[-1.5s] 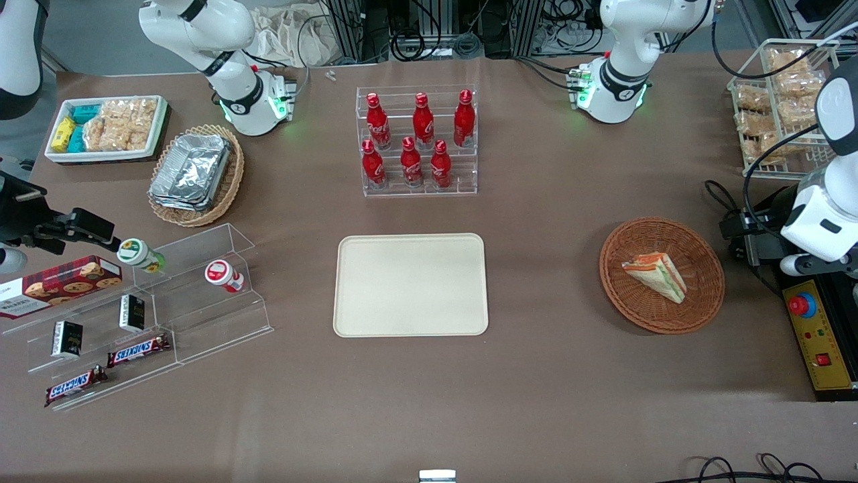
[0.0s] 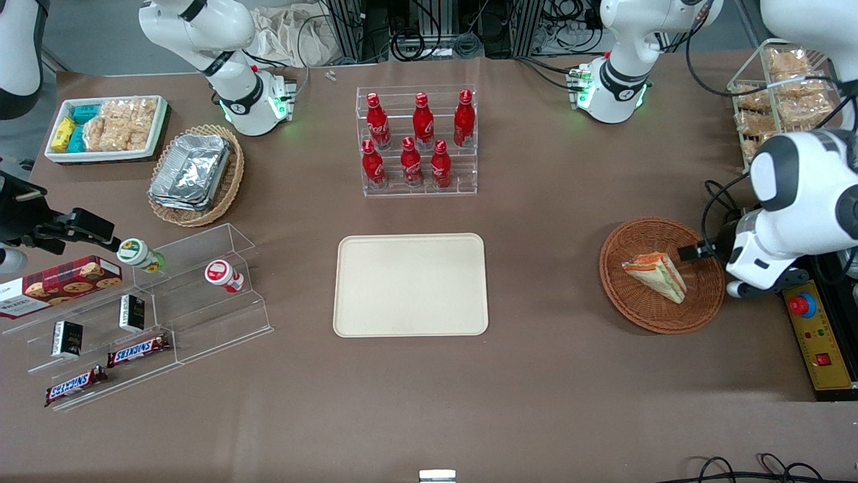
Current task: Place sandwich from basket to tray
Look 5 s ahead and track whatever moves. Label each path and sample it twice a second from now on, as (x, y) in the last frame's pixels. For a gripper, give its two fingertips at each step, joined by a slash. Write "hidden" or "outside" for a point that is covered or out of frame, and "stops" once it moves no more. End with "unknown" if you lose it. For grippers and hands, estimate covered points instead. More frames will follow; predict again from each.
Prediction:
wrapped triangular sandwich: (657, 275) (657, 275) (657, 275) (657, 275) (657, 273) (663, 257) (601, 255) (500, 253) (472, 264) hidden hidden
gripper: (682, 256)/(720, 245) (670, 280)/(699, 258) (661, 283)/(682, 258) (656, 284)/(674, 260) (660, 282)/(668, 271) (673, 260)/(677, 256) (609, 259)/(614, 256) (491, 249)/(497, 247) (473, 275)/(479, 274) (467, 279)/(472, 279) (460, 283)/(481, 283)

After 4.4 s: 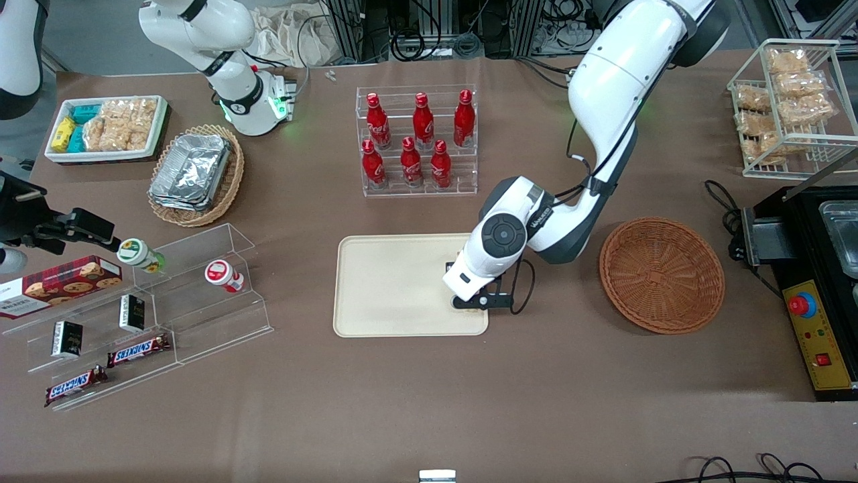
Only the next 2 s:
gripper: (467, 278)/(472, 278) (462, 281)/(479, 281) (489, 279)/(529, 274) (608, 278)/(651, 271) (698, 257)/(748, 257)

